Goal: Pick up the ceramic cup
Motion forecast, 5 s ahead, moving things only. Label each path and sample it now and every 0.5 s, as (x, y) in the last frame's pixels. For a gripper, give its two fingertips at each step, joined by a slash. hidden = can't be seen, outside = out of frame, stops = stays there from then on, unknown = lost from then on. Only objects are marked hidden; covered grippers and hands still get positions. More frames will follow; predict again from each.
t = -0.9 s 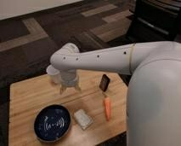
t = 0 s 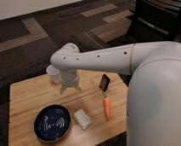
robot gripper: (61, 94)/(81, 92) (61, 94)/(81, 92) (61, 94)/(81, 92) (61, 94)/(81, 92) (61, 94)/(81, 92) (61, 94)/(81, 92) (61, 94)/(81, 92) (57, 89)/(77, 86) (50, 82)/(67, 74) (44, 78)/(60, 68) (41, 78)/(56, 67)

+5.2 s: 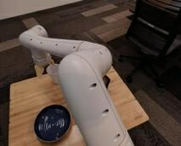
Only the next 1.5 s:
small white cup: (54, 74) (55, 74) (56, 68) (57, 64)
robot gripper: (40, 78)/(55, 67) (44, 80)/(57, 70) (48, 73)/(56, 66) (51, 67)/(54, 62)

